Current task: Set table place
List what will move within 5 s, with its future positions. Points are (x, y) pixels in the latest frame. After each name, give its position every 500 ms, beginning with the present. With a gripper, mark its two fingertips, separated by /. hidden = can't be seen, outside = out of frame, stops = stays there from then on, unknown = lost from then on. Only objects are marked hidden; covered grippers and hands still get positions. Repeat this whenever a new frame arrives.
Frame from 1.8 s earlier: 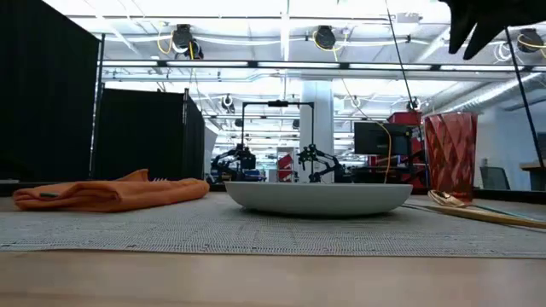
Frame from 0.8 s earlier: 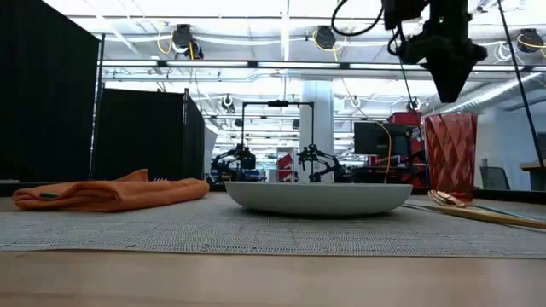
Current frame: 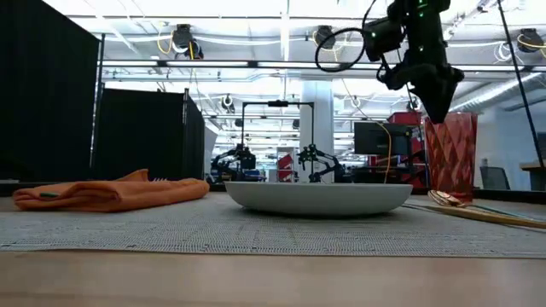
red faceted cup: (450, 156) (451, 156) (444, 154) (444, 141) (403, 125) (401, 138) (391, 144) (382, 146) (378, 146) (376, 146) (372, 146)
right gripper: (436, 124)/(441, 122) (436, 127)/(439, 126) (437, 125)/(439, 124) (444, 107)/(445, 106) (405, 89)/(407, 87) (401, 101)/(403, 100) (391, 105)/(393, 103) (383, 105)/(385, 104) (381, 105)/(382, 104) (377, 102)/(379, 101) (372, 97)/(373, 96)

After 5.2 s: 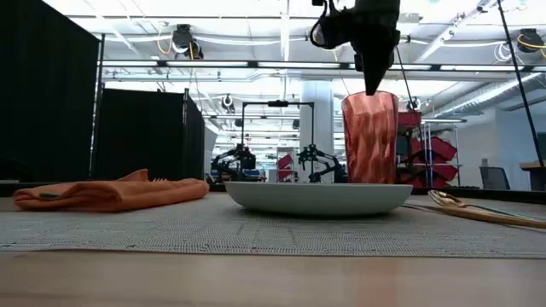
right gripper: (369, 96)/(371, 95) (365, 101)/(368, 101) (362, 109)/(365, 111) (362, 116)/(362, 117) (355, 95)/(357, 95) (348, 74)/(352, 73) (355, 81)/(357, 80) (360, 92)/(362, 96) (359, 108)/(362, 112) (358, 120)/(361, 123) (359, 120)/(361, 121)

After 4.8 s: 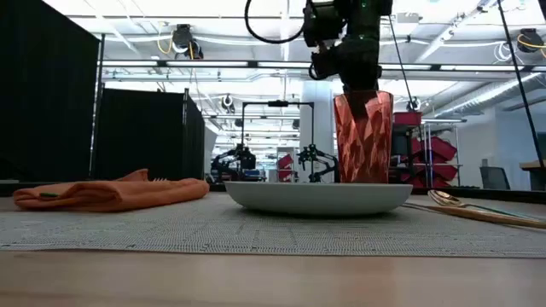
right gripper: (358, 121)/(360, 123) (361, 118)/(363, 119) (361, 125)/(363, 125) (361, 128)/(363, 130) (360, 124)/(363, 127) (362, 103)/(364, 103) (377, 53)/(375, 44) (391, 33)/(392, 27) (405, 12)/(409, 10) (409, 4)/(411, 8) (396, 14)/(392, 26)

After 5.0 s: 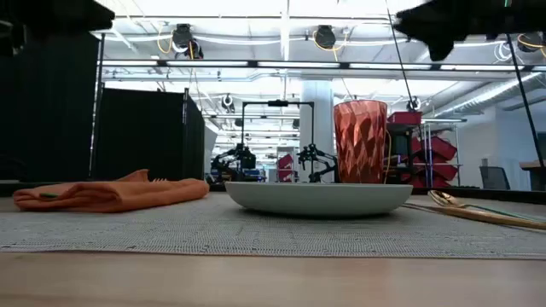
red faceted cup: (360, 148) (360, 148) (360, 148) (360, 148) (360, 148) (360, 148) (360, 148) (357, 148) (354, 149) (348, 150) (341, 152)
right gripper: (396, 14)/(392, 26) (396, 64)/(395, 74) (391, 86)/(395, 92) (383, 96)/(387, 101) (379, 94)/(382, 100) (380, 90)/(381, 99) (379, 90)/(379, 99) (374, 86)/(370, 96) (368, 84)/(362, 94) (365, 86)/(361, 94) (379, 68)/(378, 76)
left gripper: (114, 14)/(112, 26) (122, 56)/(117, 63) (128, 75)/(123, 83) (135, 69)/(128, 94) (159, 57)/(153, 84) (196, 62)/(194, 69) (198, 64)/(198, 74) (202, 80)/(203, 90) (205, 96)/(207, 107) (205, 103)/(205, 111) (208, 70)/(207, 79)

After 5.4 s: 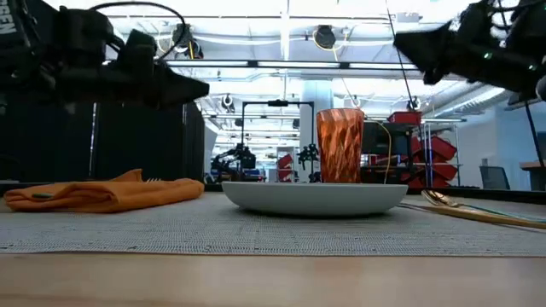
right gripper: (396, 34)/(393, 44) (422, 0)/(421, 0) (419, 16)/(417, 26) (410, 62)/(409, 68) (404, 91)/(405, 95) (404, 95)/(405, 98) (404, 96)/(405, 100) (404, 92)/(405, 96) (406, 88)/(408, 94) (408, 84)/(410, 91) (414, 70)/(415, 79)
left gripper: (209, 85)/(208, 94) (183, 7)/(182, 19) (193, 57)/(191, 64) (170, 83)/(168, 90) (155, 113)/(151, 119) (151, 133)/(146, 138) (150, 131)/(146, 136) (150, 130)/(146, 135) (139, 112)/(134, 116) (143, 93)/(139, 98) (149, 84)/(146, 90)

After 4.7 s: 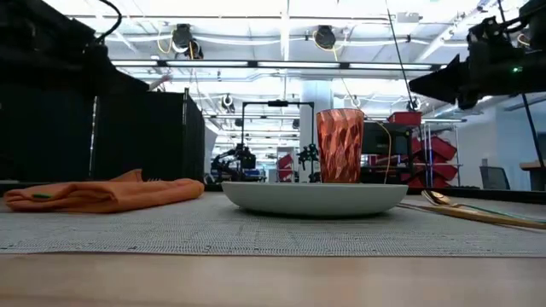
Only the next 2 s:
right gripper: (409, 82)/(410, 90) (417, 62)/(419, 72) stops

